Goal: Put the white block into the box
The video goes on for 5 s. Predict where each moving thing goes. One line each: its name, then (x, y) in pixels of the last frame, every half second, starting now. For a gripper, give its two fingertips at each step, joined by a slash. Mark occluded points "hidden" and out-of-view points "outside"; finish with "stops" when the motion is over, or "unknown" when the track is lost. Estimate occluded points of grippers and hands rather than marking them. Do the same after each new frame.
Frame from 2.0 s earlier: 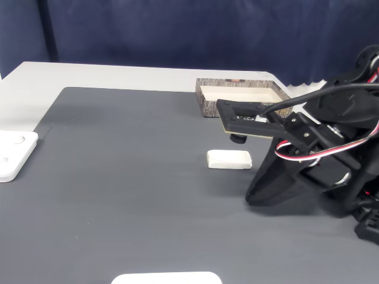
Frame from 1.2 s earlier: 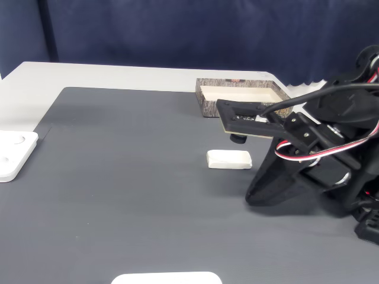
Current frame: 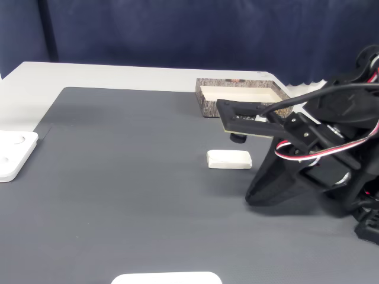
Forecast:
gripper: (275, 218)/(274, 218) (285, 199)/(283, 199) (279, 169)/(279, 169) (267, 150)/(267, 150) (250, 154)/(250, 154) (247, 158)/(247, 158) (240, 154)/(232, 143) (230, 145)/(219, 124) (235, 161)/(224, 140) (233, 165)/(222, 144) (235, 168)/(223, 147)

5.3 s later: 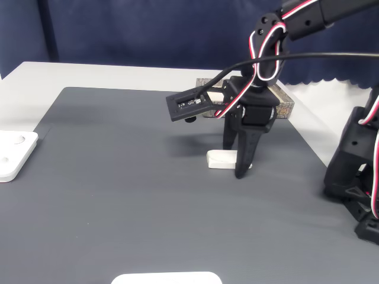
white block: (229, 159) (232, 159) (236, 158) (239, 128) (250, 88) (255, 73) (249, 81) (243, 90) (238, 98) (237, 99) (235, 99)
gripper: (238, 171)/(225, 152) (239, 172)/(231, 161) (243, 173)/(236, 165) (248, 143)/(243, 135) (255, 104)/(253, 98) (248, 83)/(251, 80) (235, 91)/(241, 89) (232, 101)/(239, 99) (228, 103)/(235, 101) (227, 105)/(235, 103) (224, 105)/(239, 99)

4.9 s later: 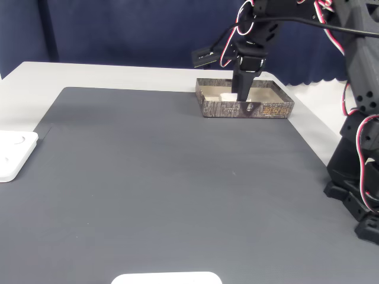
gripper: (225, 106)/(240, 100) (222, 85)/(237, 79) (232, 55)/(246, 47) (252, 57)/(251, 40) (251, 105)/(250, 104) (265, 166)/(264, 166) (267, 203)/(267, 203) (265, 218)/(265, 218) (257, 217)/(257, 217) (278, 223)/(278, 223) (278, 223)/(278, 223)

